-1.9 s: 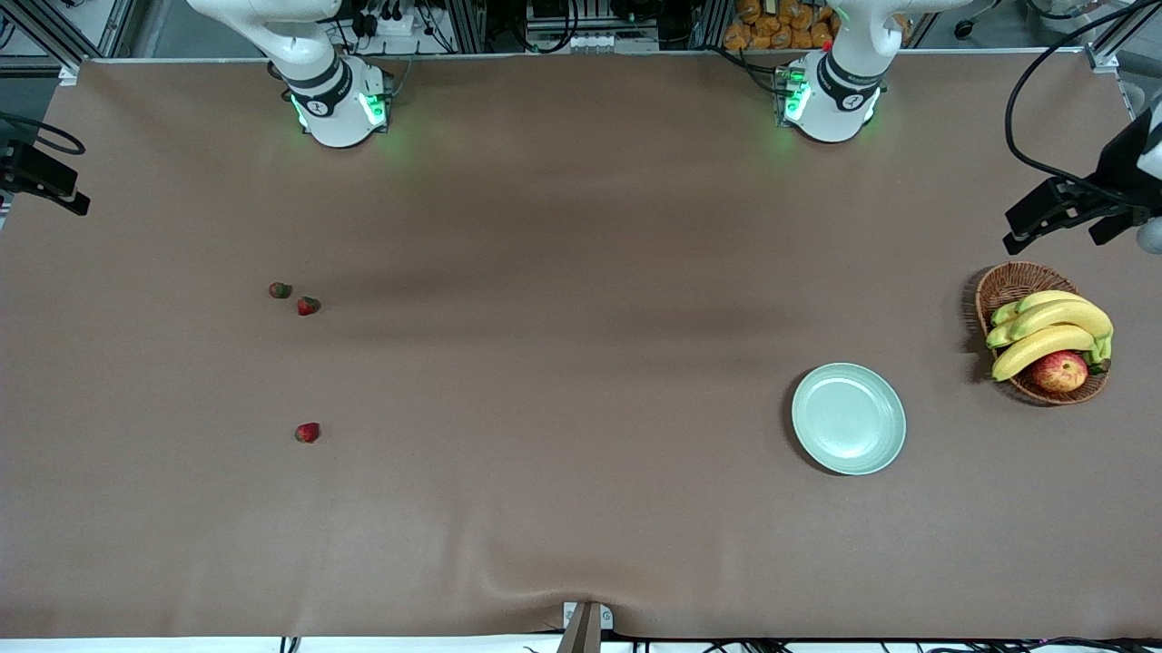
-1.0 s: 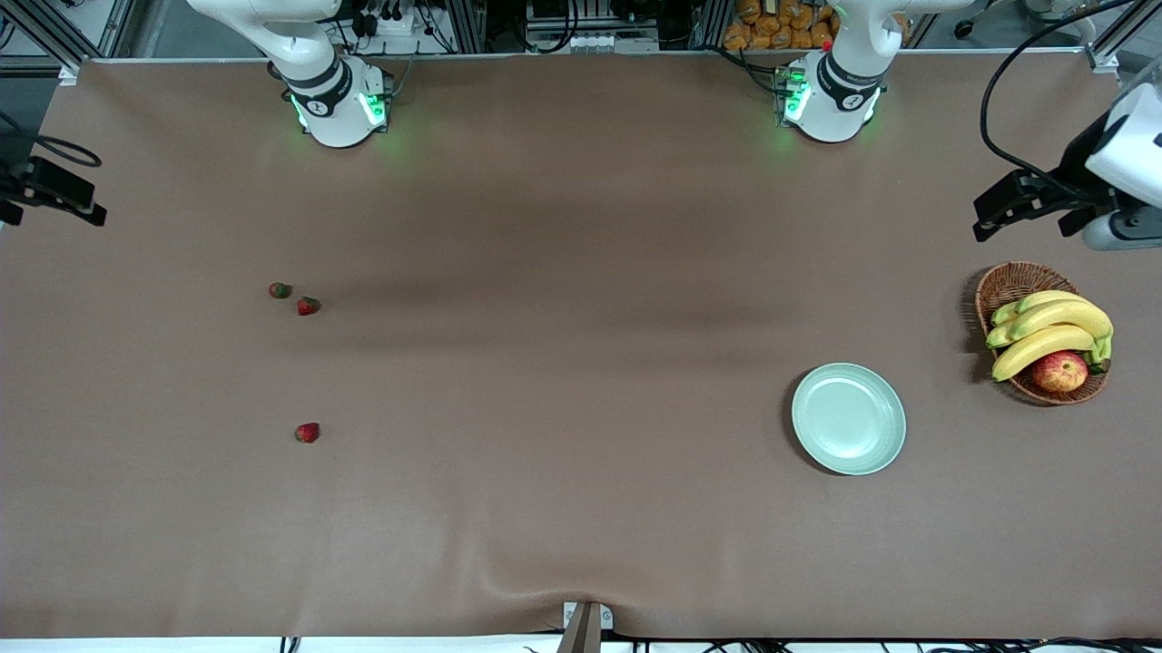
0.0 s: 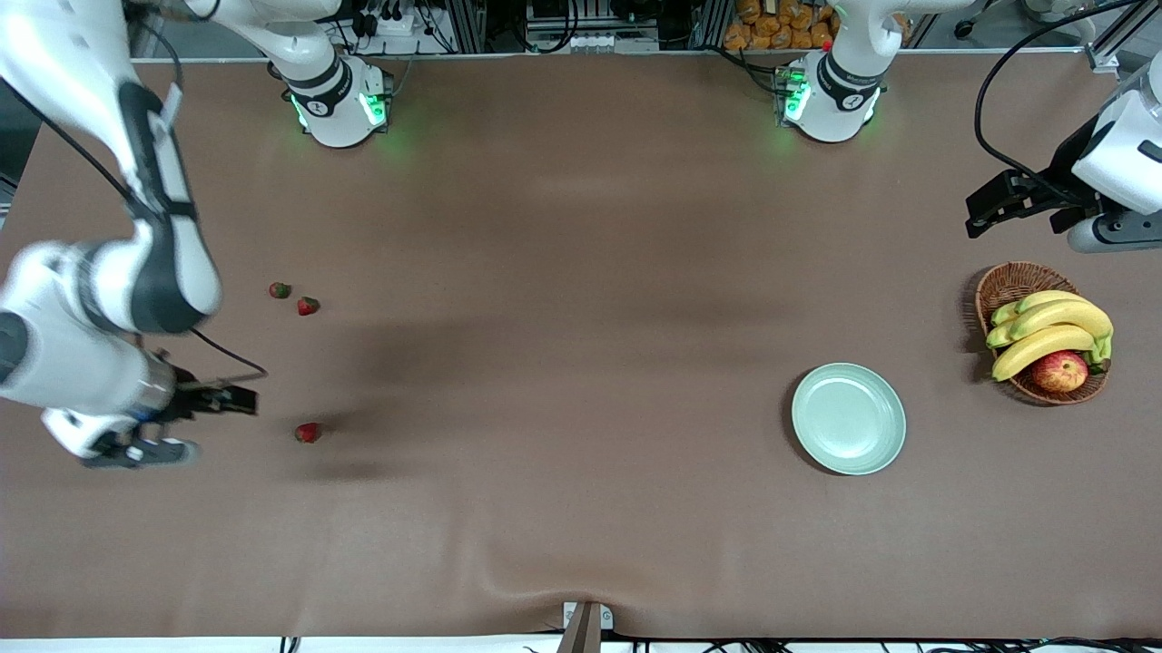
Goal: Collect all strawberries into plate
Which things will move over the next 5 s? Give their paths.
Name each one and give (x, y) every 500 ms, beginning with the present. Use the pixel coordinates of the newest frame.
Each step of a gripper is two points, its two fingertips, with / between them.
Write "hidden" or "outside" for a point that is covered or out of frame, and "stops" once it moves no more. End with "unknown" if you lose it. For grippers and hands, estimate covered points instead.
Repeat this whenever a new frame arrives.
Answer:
red strawberry: (309, 432) (309, 432) hidden hidden hidden hidden (514, 392) hidden hidden hidden hidden
robot's left gripper: (970, 233)/(1047, 225) (971, 238)/(1049, 231) (970, 244)/(1047, 237) (969, 237)/(1046, 231) (970, 233)/(1048, 228) (960, 238)/(1037, 233) (846, 304)/(912, 300) (791, 335)/(847, 323) (722, 340)/(771, 321) (663, 350)/(710, 331) (602, 356)/(639, 346)
robot's right gripper: (195, 414)/(252, 411) (251, 431)/(301, 433) (276, 429)/(321, 436) (284, 429)/(319, 435) (298, 434)/(314, 435) (416, 421)/(432, 418) (528, 388)/(544, 380) (602, 363)/(617, 356) (599, 375)/(626, 364) (483, 405)/(534, 397) (343, 381)/(392, 387)

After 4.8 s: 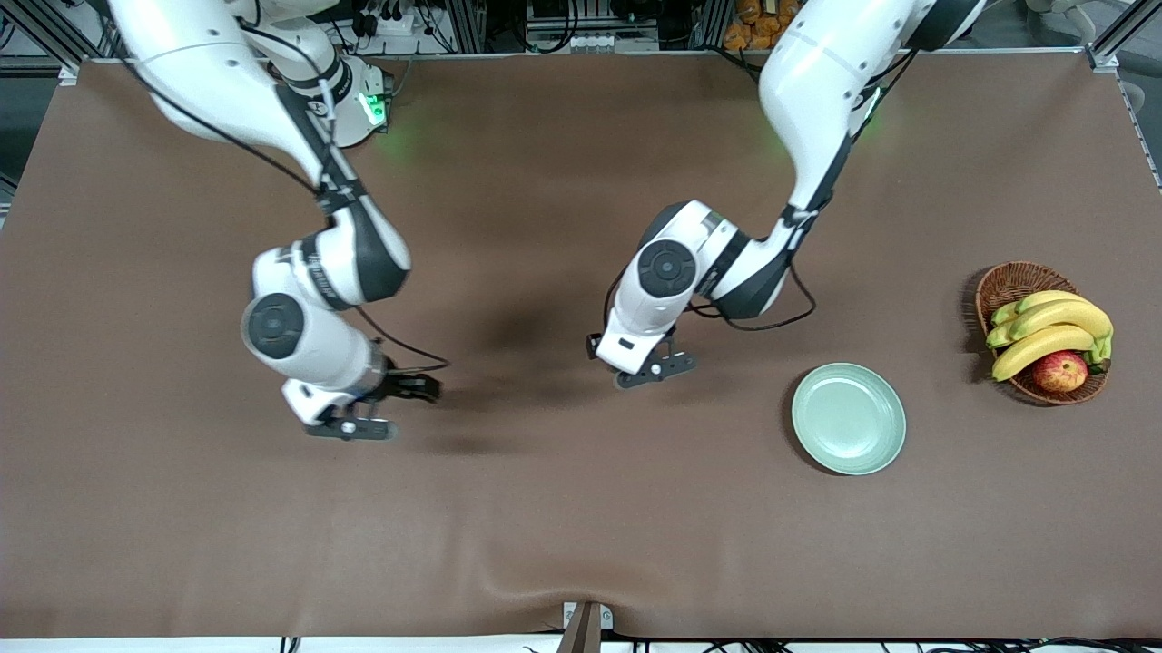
red strawberry: hidden hidden (307, 307) hidden hidden hidden hidden (443, 370) (525, 377) hidden hidden
robot's left gripper: (603, 353)/(642, 341) (602, 361)/(634, 353) (617, 367)/(633, 364) (745, 386)/(763, 382) (808, 390)/(825, 386) (839, 396)/(862, 392) (826, 390)/(880, 382) (768, 379)/(825, 373) (737, 380)/(792, 371) (702, 378)/(752, 362) (655, 377)/(700, 357)
robot's right gripper: (377, 395)/(427, 397) (297, 334)/(343, 343) (266, 297)/(310, 307) (281, 294)/(323, 303) (284, 296)/(324, 306) (298, 299)/(312, 303) (314, 336)/(329, 337) (434, 372)/(450, 369) (560, 374)/(575, 369) (606, 362)/(629, 357) (540, 382)/(588, 376)

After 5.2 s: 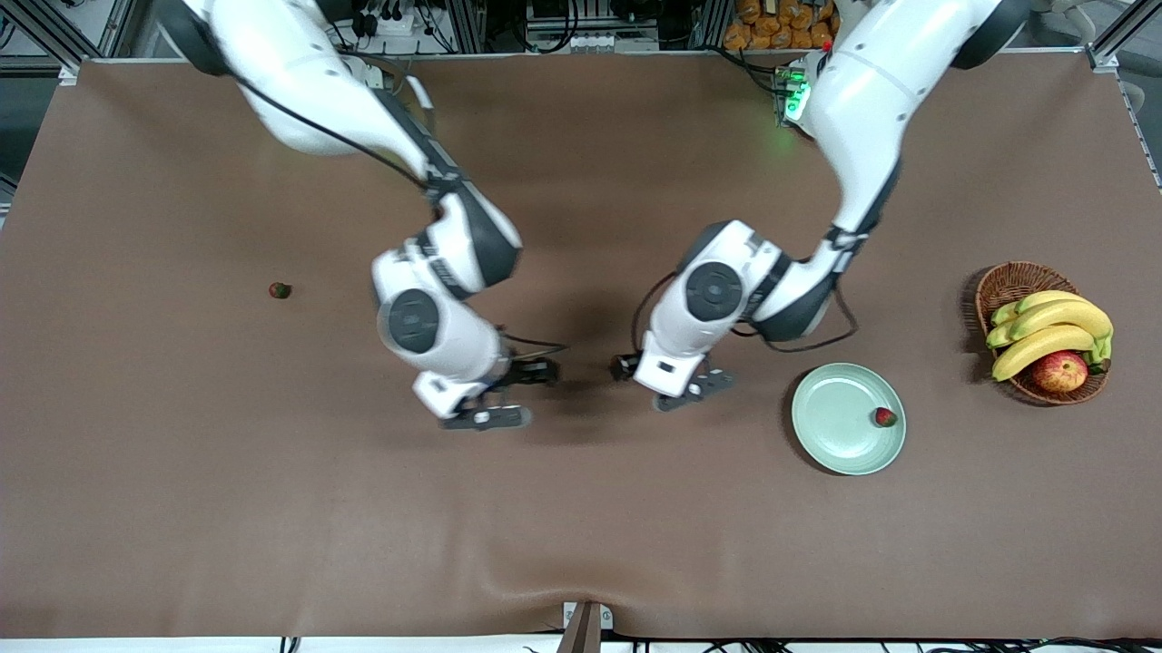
dark red strawberry: (280, 290) (280, 290) (280, 290) hidden hidden hidden hidden hidden hidden hidden (596, 388)
robot's left gripper: (626, 373)/(670, 354) (594, 360)/(635, 344) (602, 362)/(629, 352) (614, 369)/(630, 364) (657, 386)/(671, 381) (763, 401)/(777, 394) (818, 409)/(832, 402) (838, 417)/(884, 397) (805, 402)/(857, 384) (731, 383)/(778, 362) (644, 397)/(689, 376)
robot's right gripper: (497, 385)/(547, 381) (337, 355)/(388, 351) (249, 300)/(296, 298) (250, 284)/(293, 280) (251, 288)/(294, 284) (260, 288)/(287, 286) (260, 311)/(278, 310) (379, 381)/(397, 373) (529, 405)/(545, 394) (564, 403)/(596, 385) (369, 428)/(421, 413)

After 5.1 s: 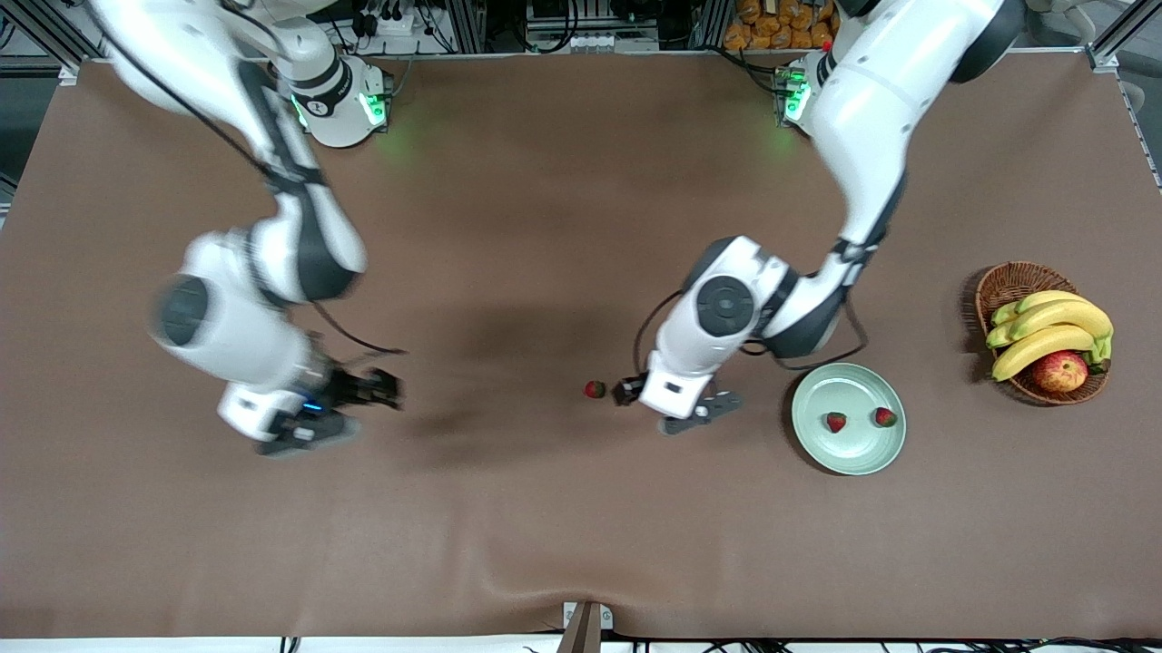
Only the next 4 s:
dark red strawberry: (596, 388) hidden hidden hidden hidden (852, 397) stops
robot's left gripper: (627, 398)/(671, 379) (574, 397)/(616, 382) (578, 395)/(606, 385) (599, 402)/(614, 396) (737, 409)/(755, 401) (845, 394)/(861, 387) (851, 406)/(898, 386) (924, 349)/(991, 328) (965, 288)/(1040, 278)
robot's right gripper: (338, 419)/(391, 403) (158, 316)/(221, 304) (78, 240)/(149, 231) (54, 223)/(127, 219) stops

